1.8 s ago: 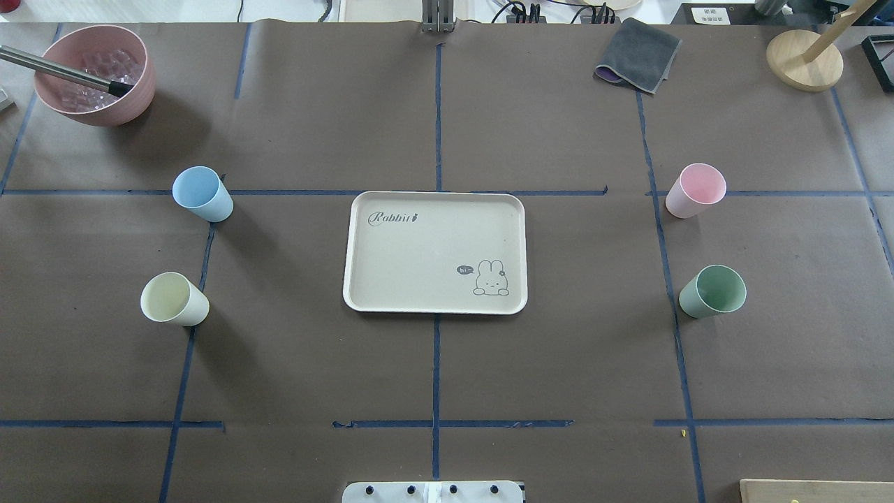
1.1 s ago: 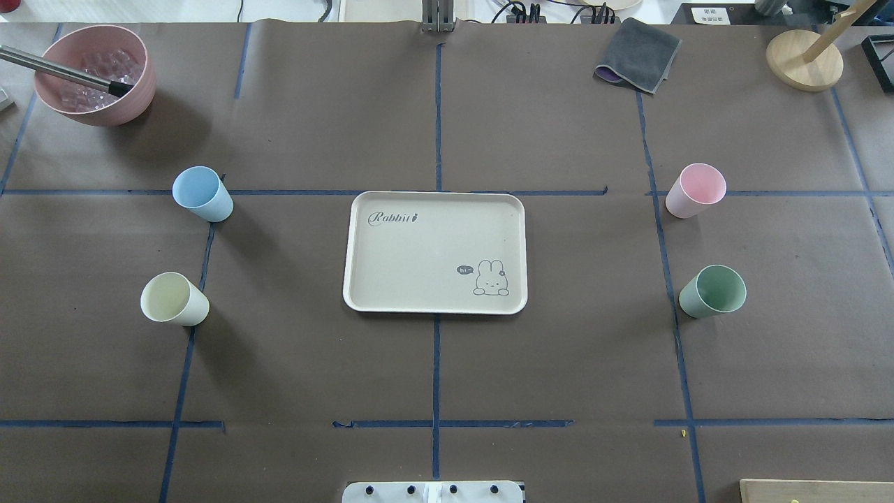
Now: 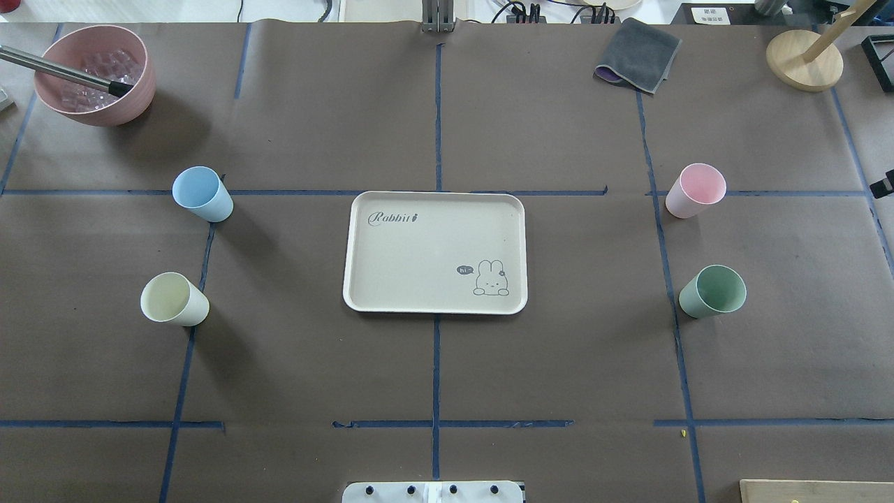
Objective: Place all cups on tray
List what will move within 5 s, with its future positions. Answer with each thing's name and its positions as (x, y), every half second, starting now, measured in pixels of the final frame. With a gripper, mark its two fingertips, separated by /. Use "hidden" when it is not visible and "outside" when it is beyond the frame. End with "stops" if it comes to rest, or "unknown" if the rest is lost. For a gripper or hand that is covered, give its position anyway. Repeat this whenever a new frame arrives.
pink cup: (696, 190) (696, 190) (696, 190) (696, 190) (696, 190) (677, 184) (621, 181) (527, 192) (498, 208) stops
robot's right gripper: (874, 192)/outside (772, 169)/(821, 166) (717, 185)/(763, 182) (708, 192)/(752, 189) (704, 192)/(736, 190) (707, 187)/(712, 186) (643, 182)/(645, 182) (547, 196)/(549, 196) (519, 213)/(522, 214) (512, 200)/(542, 209) (595, 152)/(646, 161)

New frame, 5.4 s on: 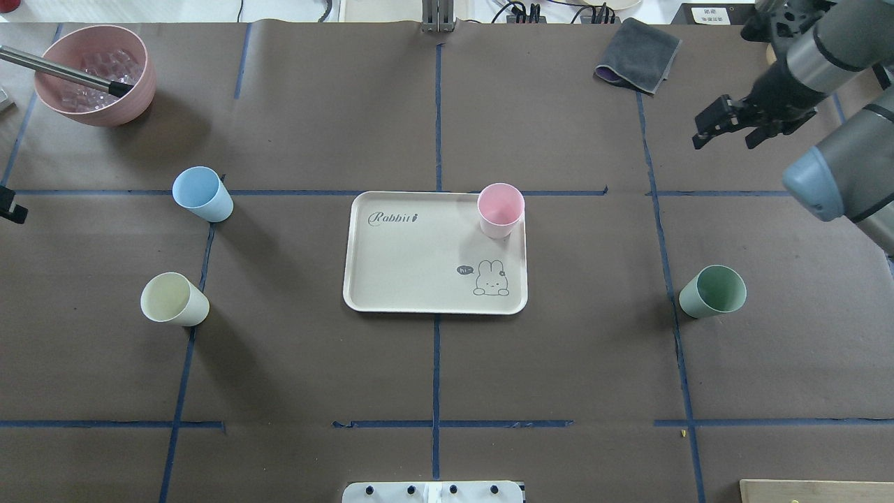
pale yellow cup: (175, 299) (175, 299) (175, 299) (175, 298) (181, 292) (226, 266) (318, 265) (365, 269) stops
robot's left gripper: outside/(26, 220) (70, 273)/(130, 268) (105, 299)/(163, 291) (126, 305)/(167, 297) (158, 298)/(160, 298) (203, 275)/(205, 274) (306, 276)/(308, 275) (349, 281)/(351, 280) (331, 286)/(369, 267) (278, 276)/(333, 256) (187, 258)/(249, 256)
robot's right gripper: (699, 146)/(748, 145) (774, 170)/(820, 160) (778, 172)/(824, 162) (778, 173)/(824, 162) (778, 172)/(824, 162) (778, 172)/(823, 162) (778, 172)/(824, 162) (778, 173)/(824, 163) (778, 172)/(824, 162) (776, 169)/(824, 161) (783, 191)/(835, 188)

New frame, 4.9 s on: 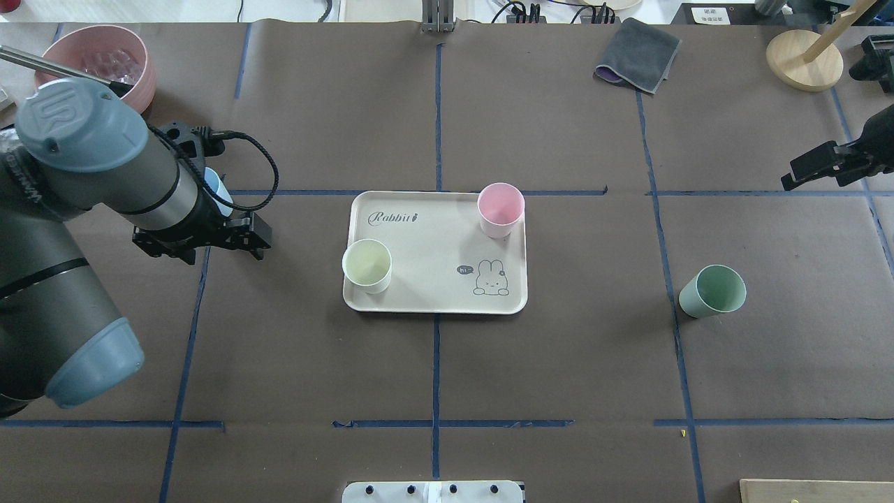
green cup: (712, 291) (712, 291) (712, 291) (712, 291) (709, 289) (685, 280) (610, 257) (535, 261) (505, 271) stops
robot's left gripper: (195, 259)/(257, 254) (159, 262)/(222, 261) (158, 262)/(222, 260) (158, 262)/(222, 260) (159, 261)/(223, 260) (159, 261)/(223, 260) (159, 262)/(223, 260) (159, 262)/(223, 261) (159, 263)/(223, 262) (159, 263)/(223, 261) (154, 256)/(218, 255)
robot's right gripper: (784, 186)/(835, 182) (742, 252)/(798, 253) (719, 285)/(771, 289) (718, 291)/(768, 294) (715, 290)/(739, 292) (709, 284)/(710, 284) (630, 264)/(632, 264) (544, 268)/(545, 269) (522, 278)/(526, 280) (513, 274)/(544, 284) (552, 234)/(607, 245)

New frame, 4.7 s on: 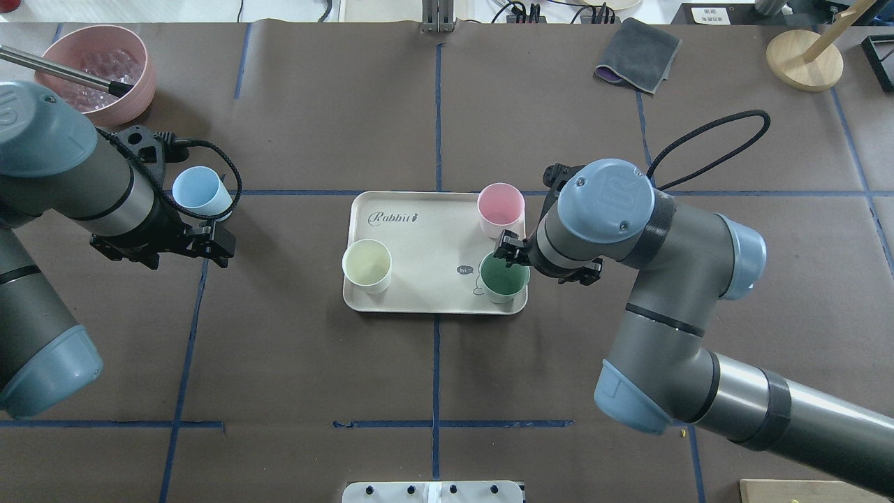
blue cup: (203, 193) (203, 193) (203, 193) (203, 193) (203, 193) (203, 192) (203, 190) (220, 182) (275, 179) (348, 190) (370, 202)
robot's left gripper: (159, 262)/(223, 261) (144, 244)/(208, 241) (109, 203)/(173, 199) (125, 193)/(183, 187) (136, 193)/(185, 183) (148, 194)/(194, 184) (161, 197)/(191, 190) (191, 189)/(193, 189) (256, 181)/(258, 180) (333, 198)/(335, 197) (347, 210)/(353, 207)
robot's right gripper: (514, 262)/(559, 275) (587, 223)/(642, 230) (709, 213)/(763, 208) (761, 221)/(814, 212) stops

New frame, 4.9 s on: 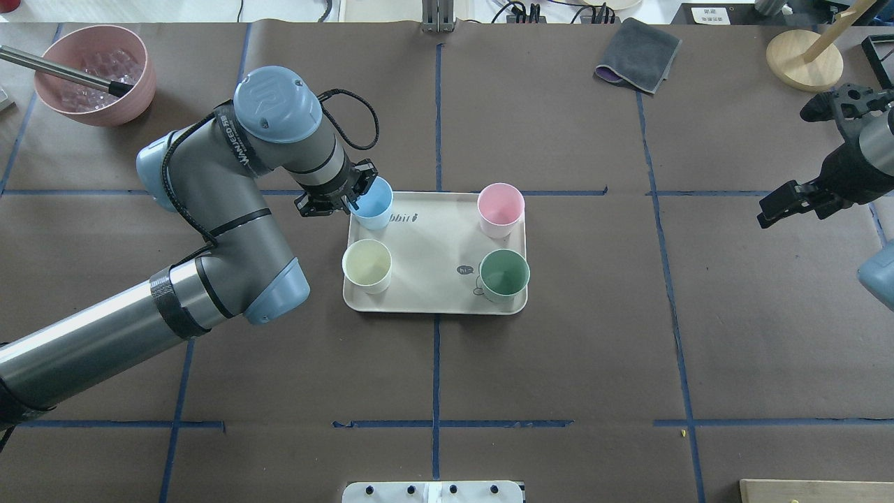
robot's left gripper: (347, 209)/(352, 206) (317, 220)/(355, 203) (185, 219)/(246, 215) outside/(40, 199) outside outside outside outside outside stops
robot's right gripper: (763, 223)/(816, 214) (763, 222)/(816, 214) (766, 225)/(820, 216) (780, 219)/(834, 209) (878, 220)/outside outside outside outside outside stops

